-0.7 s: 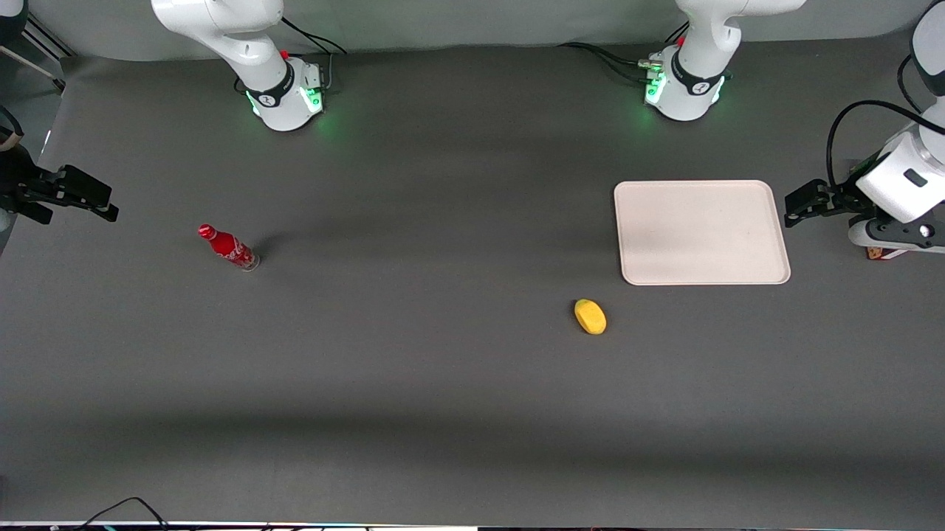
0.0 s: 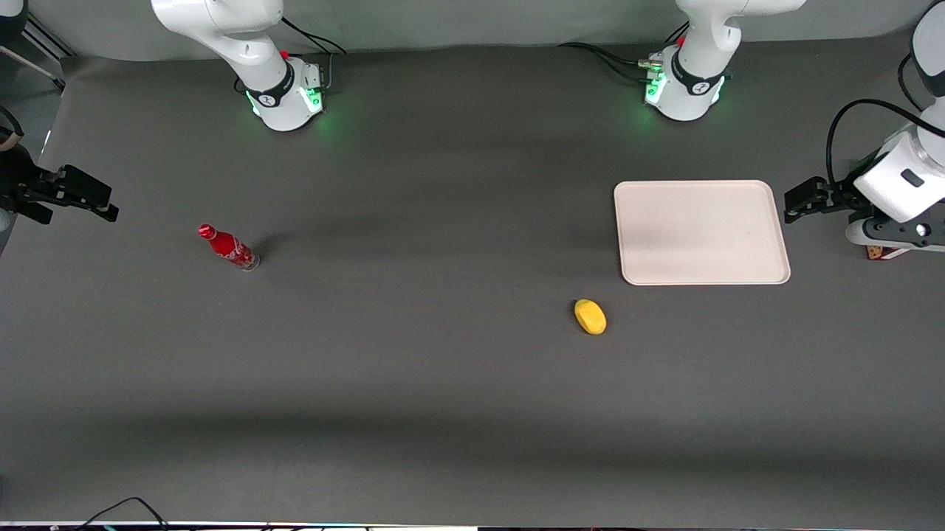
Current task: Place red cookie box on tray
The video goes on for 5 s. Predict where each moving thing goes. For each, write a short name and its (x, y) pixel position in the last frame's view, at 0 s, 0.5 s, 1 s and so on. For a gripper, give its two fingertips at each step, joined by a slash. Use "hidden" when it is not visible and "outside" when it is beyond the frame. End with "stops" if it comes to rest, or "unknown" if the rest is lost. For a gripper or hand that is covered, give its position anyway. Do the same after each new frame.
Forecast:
red cookie box: (884, 207) (884, 207) (884, 207) (884, 207) (884, 207) (884, 207) (884, 207) (884, 207) (886, 207) (909, 206) hidden
right gripper: (784, 214)/(786, 223) (831, 210)/(833, 218) (878, 205)/(880, 213) (902, 200)/(905, 208) (909, 195)/(912, 202) (916, 189)/(919, 196) (893, 187)/(896, 197) (874, 195)/(877, 206) (877, 199)/(880, 208) (903, 198)/(906, 206) outside

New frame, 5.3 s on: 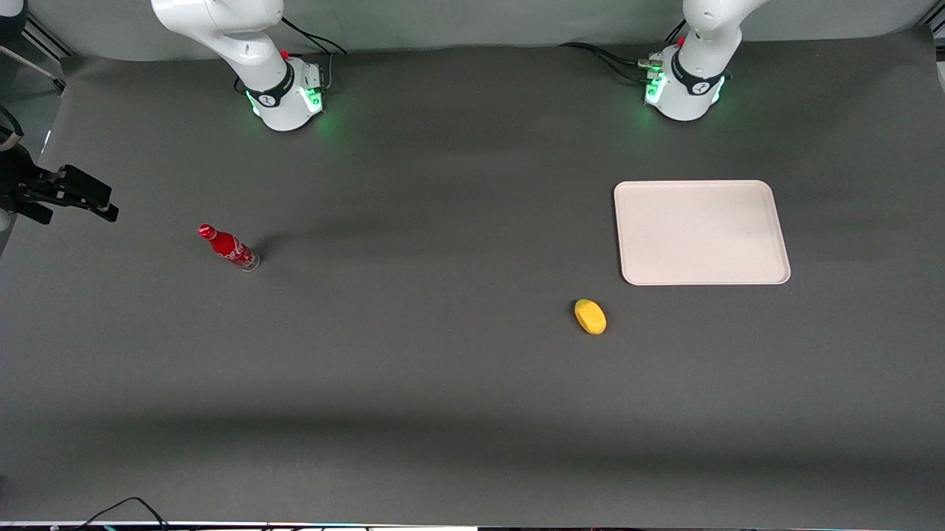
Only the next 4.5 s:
red cookie box: hidden (940, 211) (873, 235) (816, 242) (800, 237) (783, 232) (768, 227) stops
right gripper: outside outside (862, 230)/(865, 237) (807, 234)/(810, 242) (790, 229)/(793, 236) (773, 223)/(775, 231) (757, 218)/(759, 226) (754, 217)/(756, 228) (798, 222)/(800, 231) (775, 214)/(777, 223)

